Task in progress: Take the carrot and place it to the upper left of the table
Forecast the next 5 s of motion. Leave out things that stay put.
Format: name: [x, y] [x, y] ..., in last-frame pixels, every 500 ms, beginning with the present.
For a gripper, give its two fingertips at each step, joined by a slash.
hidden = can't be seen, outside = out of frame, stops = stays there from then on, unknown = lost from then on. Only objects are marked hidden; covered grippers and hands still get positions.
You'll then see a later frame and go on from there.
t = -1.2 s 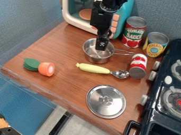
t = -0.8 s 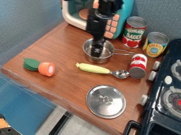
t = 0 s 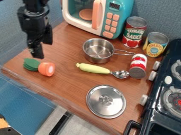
toy carrot with green leaves: [39, 67] [39, 67] [39, 68] [39, 66] [38, 64] [45, 47] [56, 20] [68, 25] [72, 31] [73, 33] [72, 34]
black robot gripper: [39, 58]/[49, 44] [27, 68]/[40, 55] [30, 74]/[44, 61] [33, 74]/[45, 62] [36, 74]/[47, 62] [46, 57]/[54, 47] [59, 30]/[65, 21] [72, 33]/[75, 25] [75, 39]/[78, 30] [74, 40]/[78, 30] [75, 38]/[79, 29]

